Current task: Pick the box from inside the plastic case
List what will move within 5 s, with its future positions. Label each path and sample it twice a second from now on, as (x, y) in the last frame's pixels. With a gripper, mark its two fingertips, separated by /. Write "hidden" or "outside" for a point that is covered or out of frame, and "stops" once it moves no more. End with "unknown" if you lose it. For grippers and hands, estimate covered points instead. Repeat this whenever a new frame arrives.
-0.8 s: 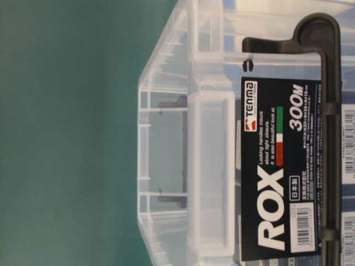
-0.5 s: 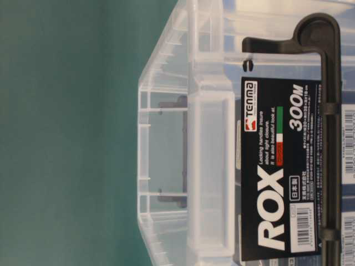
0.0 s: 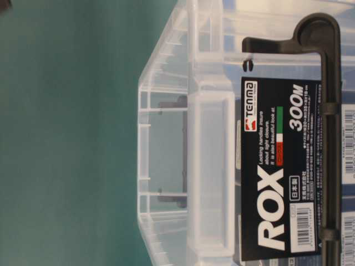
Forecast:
small black box with barcode label: (295, 142) (295, 142) (295, 142) (295, 142) (295, 142) (294, 142) (293, 141) (283, 139) (255, 140) (97, 138) (39, 46)
black robot gripper: (11, 4)/(8, 2) (62, 108)/(58, 112) (121, 111)/(119, 116) (179, 127)/(171, 129) (228, 144)/(212, 143) (252, 141)/(230, 141) (273, 139)/(246, 139) (277, 138)/(253, 138) (257, 138)/(239, 138) (98, 136)/(93, 137) (36, 39)/(31, 43)

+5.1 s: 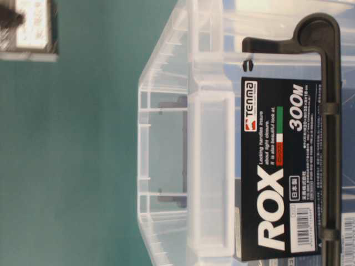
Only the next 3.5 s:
small black box with barcode label: (27, 27) (108, 3) (204, 8) (242, 7) (260, 7) stops
black robot gripper: (24, 19)/(18, 23) (105, 0)/(100, 0) (203, 6)/(197, 12) (240, 3)/(233, 10) (260, 2)/(252, 9) (264, 1)/(252, 11) (235, 0)/(222, 14) (196, 0)/(186, 17)

